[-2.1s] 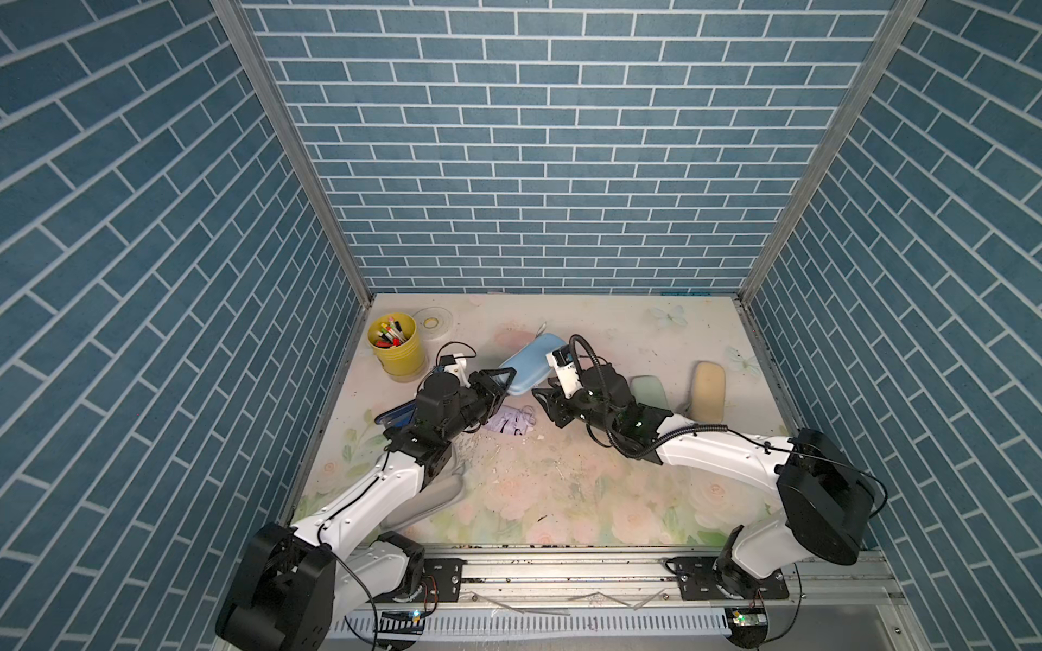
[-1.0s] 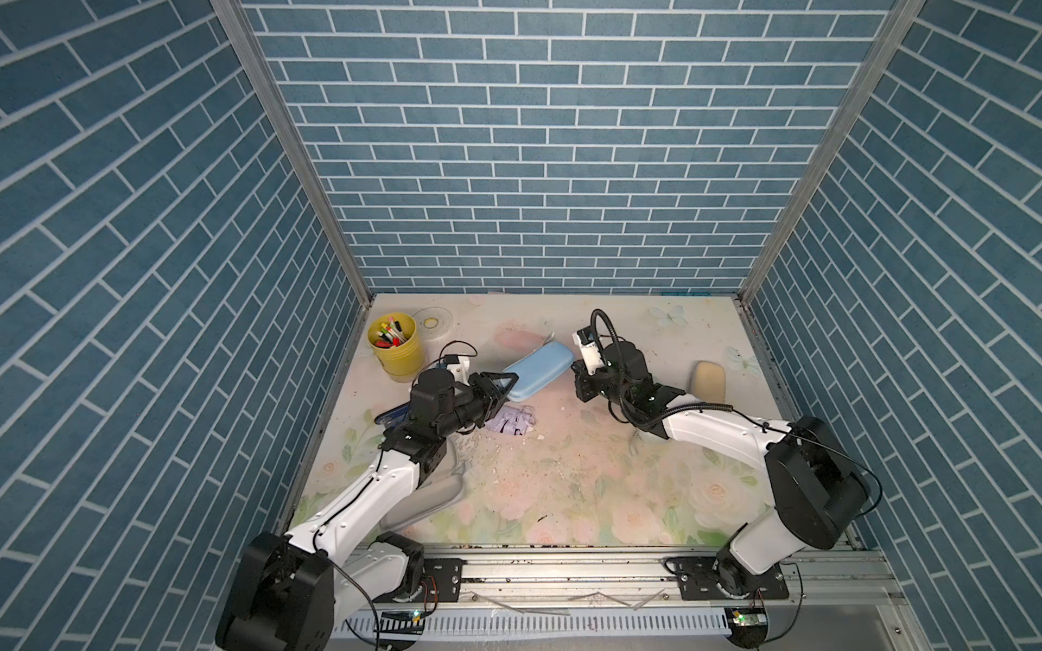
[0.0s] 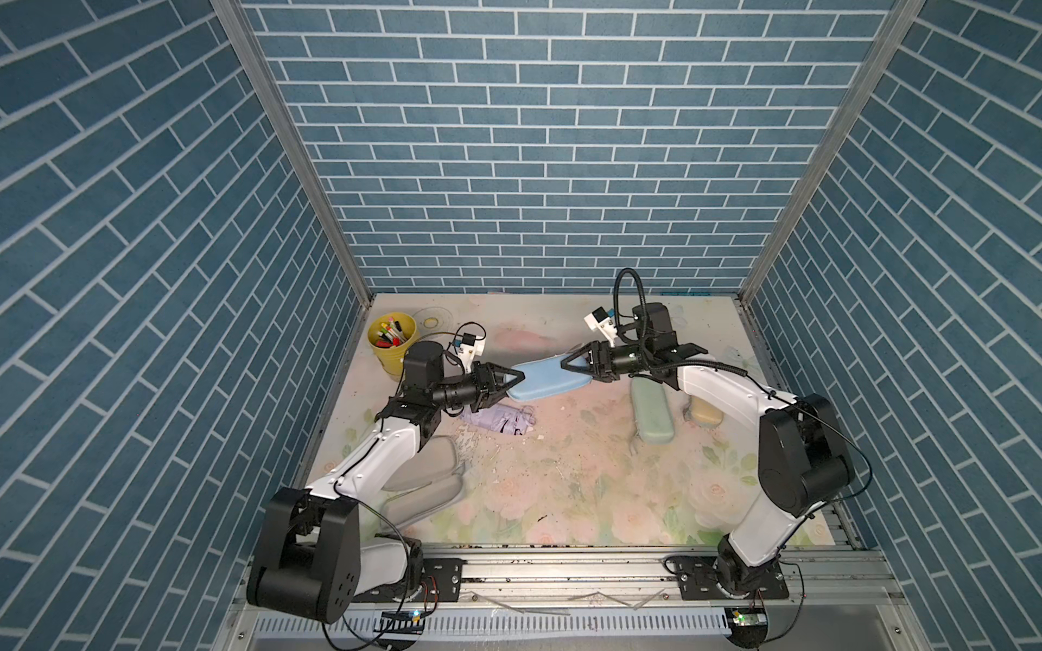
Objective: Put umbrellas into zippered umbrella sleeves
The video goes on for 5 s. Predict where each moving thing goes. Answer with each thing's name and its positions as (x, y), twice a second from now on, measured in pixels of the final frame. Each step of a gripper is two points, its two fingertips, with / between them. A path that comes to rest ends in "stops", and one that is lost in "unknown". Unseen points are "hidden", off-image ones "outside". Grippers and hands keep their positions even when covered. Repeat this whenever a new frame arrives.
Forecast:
blue zippered sleeve: (549, 378) (541, 368) (518, 363) (512, 360) (506, 358) (506, 356) (511, 356) (516, 356) (537, 370) (572, 395) (614, 418)
robot's left gripper: (520, 383)/(524, 376) (496, 377)/(504, 359) (507, 397)/(521, 376) (515, 367)/(519, 358) (505, 358)/(508, 350) (510, 360)/(513, 352) (510, 359)/(514, 350) (515, 361)/(519, 353) (526, 363)/(532, 357) (585, 403)/(594, 400) (592, 410)/(623, 409)
robot's right gripper: (561, 366)/(570, 372) (560, 358)/(563, 364) (539, 359)/(543, 369) (533, 365)/(537, 377) (552, 390)/(564, 389) (533, 390)/(546, 385) (536, 388)/(537, 388) (552, 378)/(552, 378) (558, 380)/(561, 377) (643, 369)/(643, 369) (631, 374)/(643, 374)

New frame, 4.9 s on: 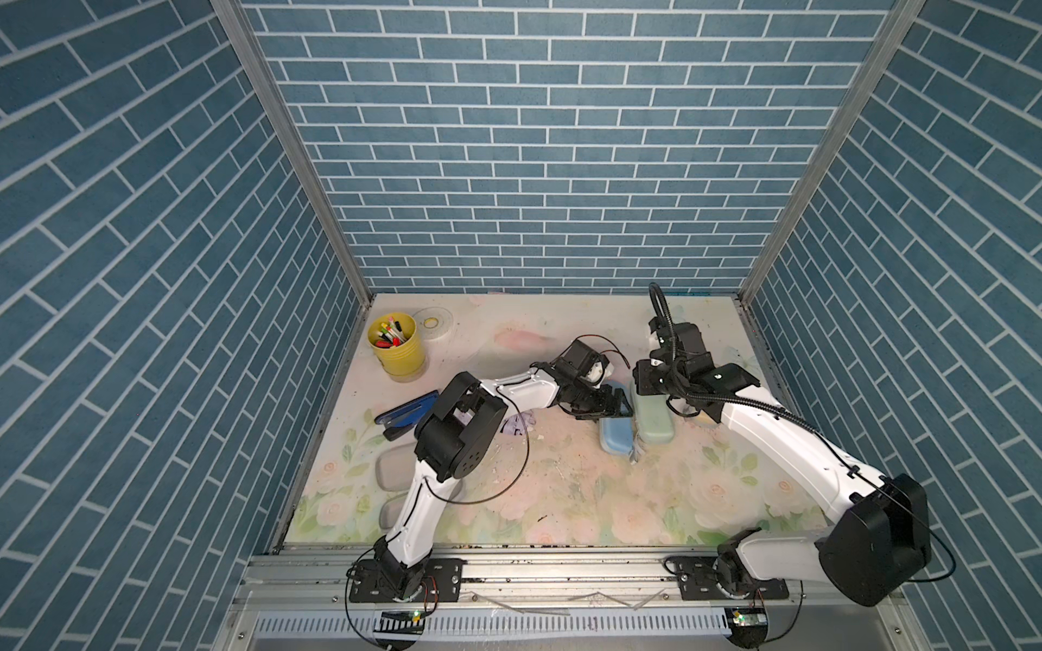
folded lavender umbrella: (498, 418) (498, 418) (497, 416) (504, 409) (555, 399) (577, 378) (545, 397) (528, 431) (531, 437) stops
purple zippered sleeve with grey lining: (420, 482) (420, 482) (420, 482) (420, 482) (480, 456) (526, 435) (532, 437) (540, 441) (551, 439) stops
robot's left gripper: (605, 415)/(631, 413) (511, 384)/(548, 384) (417, 440)/(445, 423) (432, 472)/(459, 451) (521, 427)/(544, 420) (483, 429)/(515, 421) (482, 468)/(499, 455) (504, 448)/(508, 444) (518, 436)/(519, 435) stops
robot's right gripper: (634, 373)/(644, 372) (599, 381)/(619, 380) (501, 418)/(523, 396) (495, 421)/(508, 405) (568, 402)/(583, 396) (581, 380)/(596, 378) (511, 410)/(524, 405) (516, 437)/(530, 432) (514, 439)/(540, 430) (518, 419)/(541, 412) (526, 426)/(536, 422)

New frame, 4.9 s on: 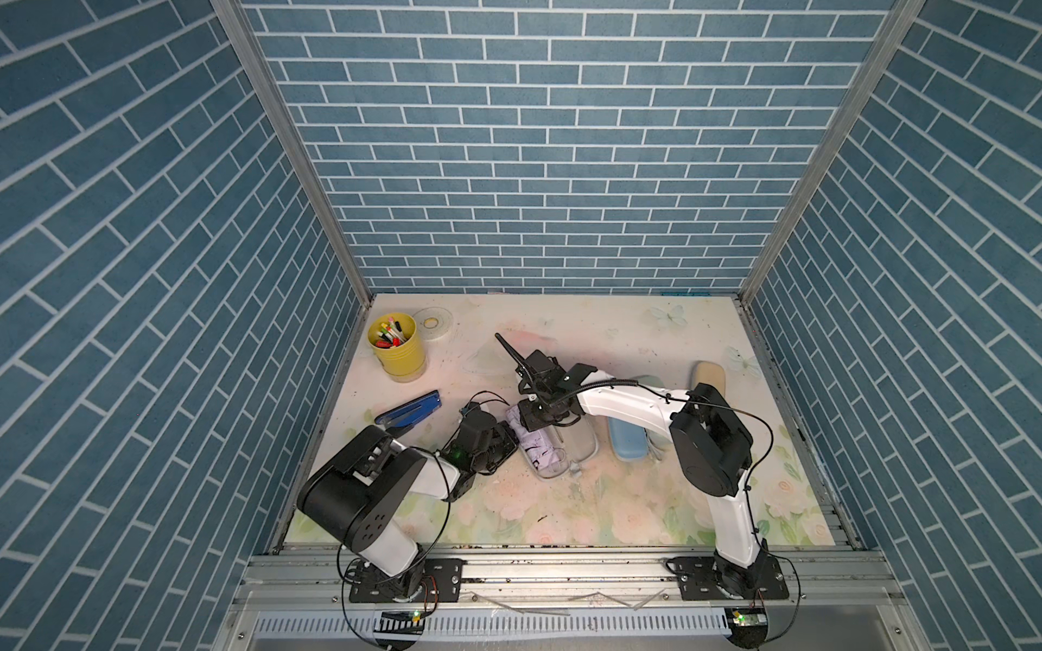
purple zippered sleeve with grey lining: (555, 438) (555, 438) (555, 436) (556, 434) (555, 433) (545, 437) (544, 438) (542, 438) (545, 418) (543, 389) (531, 361)
robot's left gripper: (520, 435)/(521, 435) (520, 436)/(521, 435) (519, 436)/(520, 435) (518, 427)/(519, 426) (524, 427)/(524, 426) (511, 427)/(520, 417) (529, 434)/(538, 427) (529, 436)/(535, 430) (529, 431)/(537, 422) (509, 409)/(522, 391) (522, 393)/(527, 379)
robot's right gripper: (522, 424)/(534, 420) (532, 431)/(538, 428) (538, 437)/(541, 436) (569, 406)/(595, 404) (547, 442)/(570, 438) (534, 457)/(549, 452) (564, 427)/(577, 429) (549, 441)/(563, 444) (545, 440)/(550, 443) (547, 381)/(551, 384) (529, 369)/(532, 374)

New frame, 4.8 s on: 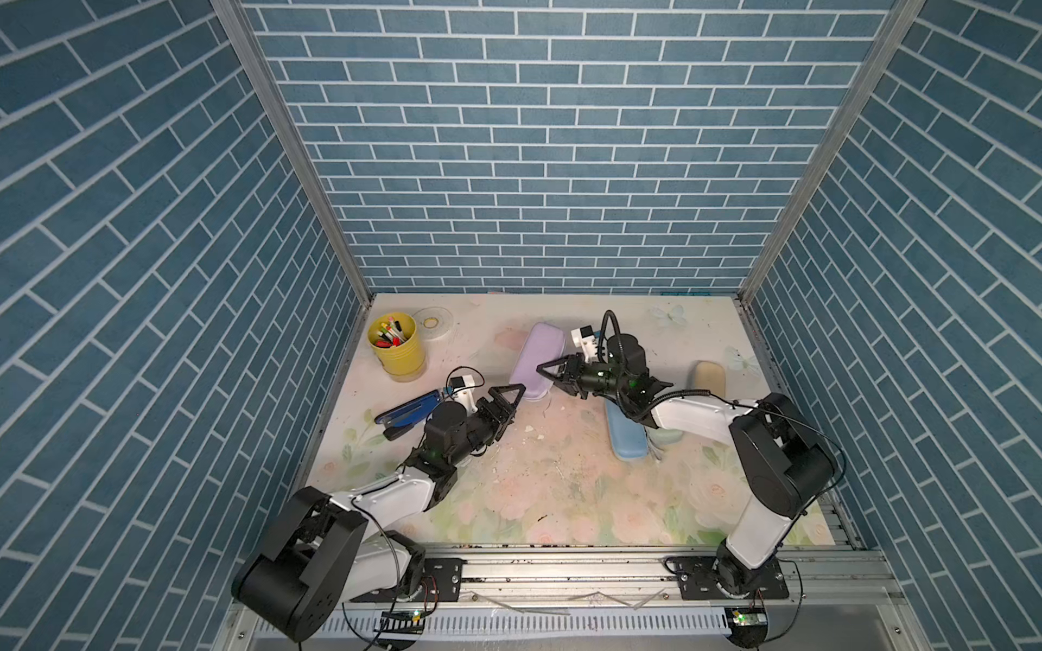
robot's left gripper: (514, 408)/(524, 389) (522, 378)/(524, 371) (515, 372)/(519, 365) (520, 379)/(524, 372) (521, 379)/(526, 372) (521, 387)/(526, 380) (517, 386)/(522, 380) (514, 389)/(519, 383) (530, 393)/(534, 387) (485, 383)/(496, 363) (508, 381)/(520, 360)
robot's right gripper: (537, 369)/(540, 374) (530, 361)/(533, 369) (557, 384)/(570, 381) (540, 391)/(554, 382) (539, 381)/(544, 378) (570, 361)/(570, 360) (573, 358)/(574, 357) (578, 362)/(596, 361) (559, 370)/(565, 374) (555, 349)/(558, 353) (531, 356)/(533, 361)

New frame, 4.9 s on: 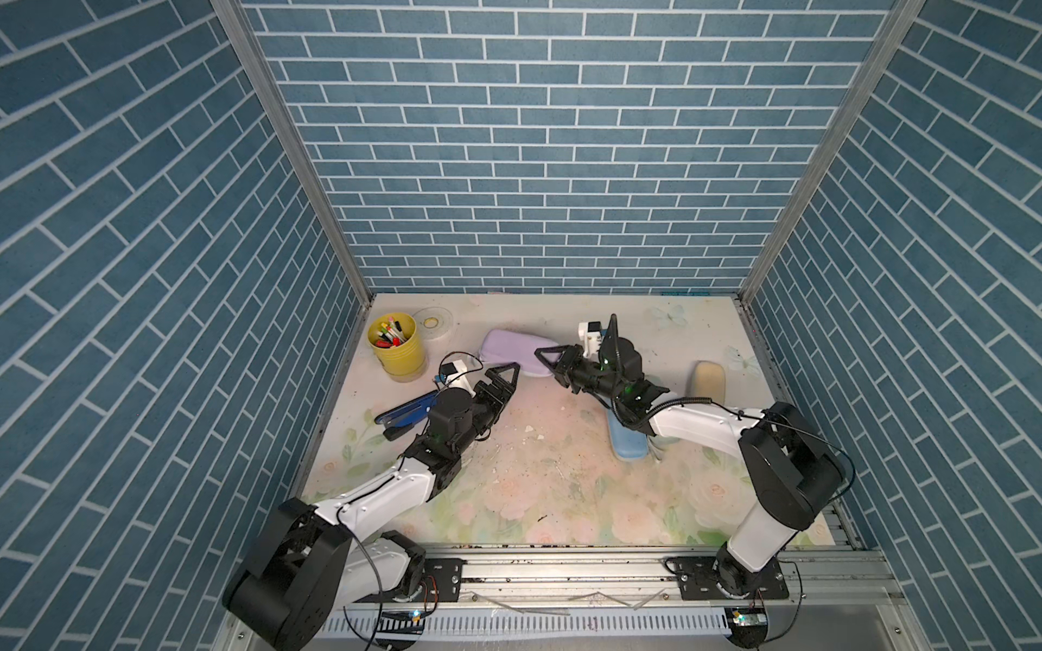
purple zippered sleeve with grey lining: (519, 353) (513, 351) (506, 349) (508, 349) (511, 350) (510, 347) (512, 348) (514, 350) (524, 355) (538, 370) (554, 375)
robot's left gripper: (505, 389)/(518, 366) (510, 356)/(513, 348) (507, 352)/(509, 345) (512, 354)/(514, 347) (513, 354)/(515, 347) (512, 350)/(513, 343) (515, 352)/(517, 346) (513, 352)/(516, 346) (524, 355)/(527, 349) (541, 377)/(545, 372) (556, 380)/(558, 377)
robot's right gripper: (538, 351)/(541, 356) (527, 357)/(533, 369) (544, 385)/(559, 383) (537, 384)/(543, 381) (551, 377)/(551, 376) (539, 395)/(555, 383) (530, 386)/(540, 379) (540, 381)/(540, 381) (560, 363)/(560, 362) (555, 335)/(570, 332) (537, 353)/(542, 355)

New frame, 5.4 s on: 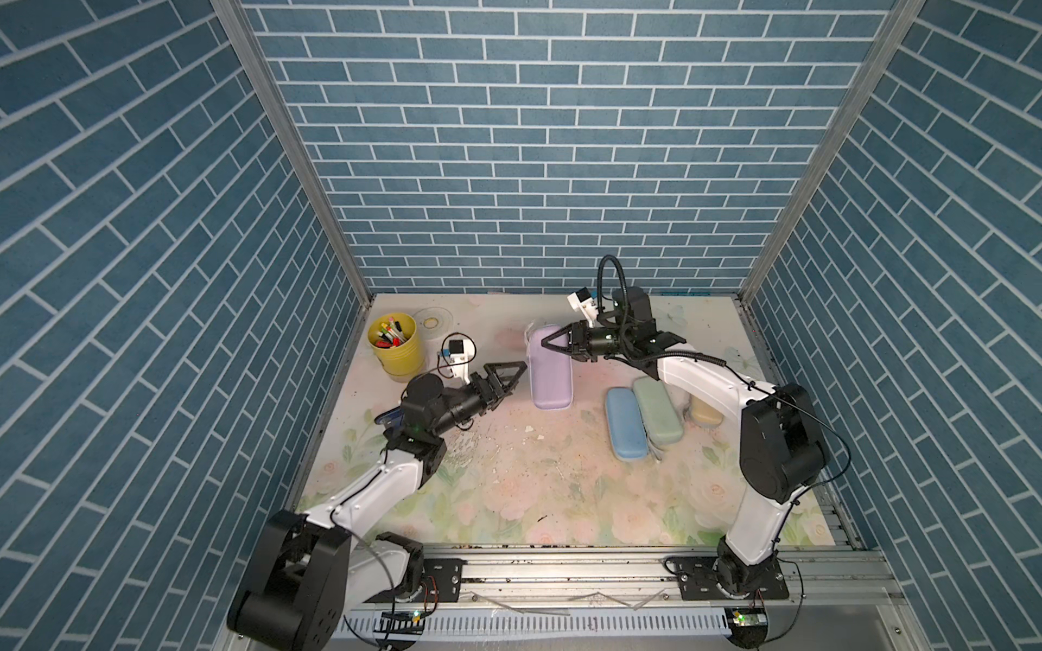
purple zippered sleeve with grey lining: (549, 366) (539, 357) (531, 357) (524, 360) (526, 360) (531, 360) (535, 366) (540, 373) (542, 368) (543, 361) (544, 355)
robot's left gripper: (517, 378)/(526, 366) (525, 387)/(535, 371) (528, 368)/(530, 361) (519, 371)/(522, 363) (523, 369)/(526, 361) (526, 369)/(529, 361) (524, 372)/(528, 366) (525, 378)/(530, 374) (532, 383)/(536, 379) (502, 364)/(509, 347) (502, 385)/(513, 363)
robot's right gripper: (543, 342)/(547, 345) (548, 326)/(552, 332) (553, 332)/(560, 346) (536, 396)/(554, 391) (526, 396)/(534, 392) (536, 391)/(536, 390) (572, 362)/(572, 362) (581, 356)/(593, 348) (567, 360)/(579, 363) (561, 350)/(564, 354) (553, 353)/(556, 361)

